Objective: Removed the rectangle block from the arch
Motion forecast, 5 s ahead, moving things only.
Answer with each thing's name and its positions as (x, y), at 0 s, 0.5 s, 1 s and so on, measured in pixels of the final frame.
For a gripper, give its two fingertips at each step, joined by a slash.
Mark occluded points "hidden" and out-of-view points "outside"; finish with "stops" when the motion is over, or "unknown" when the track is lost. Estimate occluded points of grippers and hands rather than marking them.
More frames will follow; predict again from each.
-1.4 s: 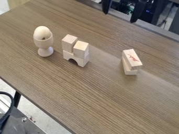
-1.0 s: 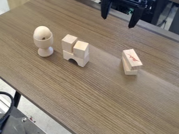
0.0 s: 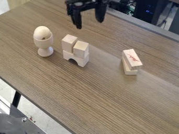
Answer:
wooden cube block: (70, 43) (70, 43) (70, 43) (70, 43) (70, 43) (70, 43) (70, 43) (75, 27) (80, 10) (98, 24) (116, 37)
black robot gripper: (79, 29)/(100, 22) (73, 31)/(90, 23) (67, 34)/(80, 23) (62, 38)/(74, 27) (60, 42)/(71, 31) (60, 46)/(71, 33) (61, 49)/(71, 36) (66, 31)/(77, 19) (72, 14)/(84, 3) (90, 27)/(103, 18) (108, 40)/(122, 34)

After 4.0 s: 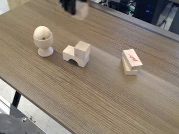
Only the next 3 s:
wooden cube block: (80, 10) (98, 24) (116, 37) (126, 43) (130, 44) (131, 44) (131, 44)
black robot gripper: (72, 14)/(84, 3) (90, 27)/(103, 18) (108, 40)/(122, 34) (119, 46)/(133, 40) (122, 46)/(136, 41) stops

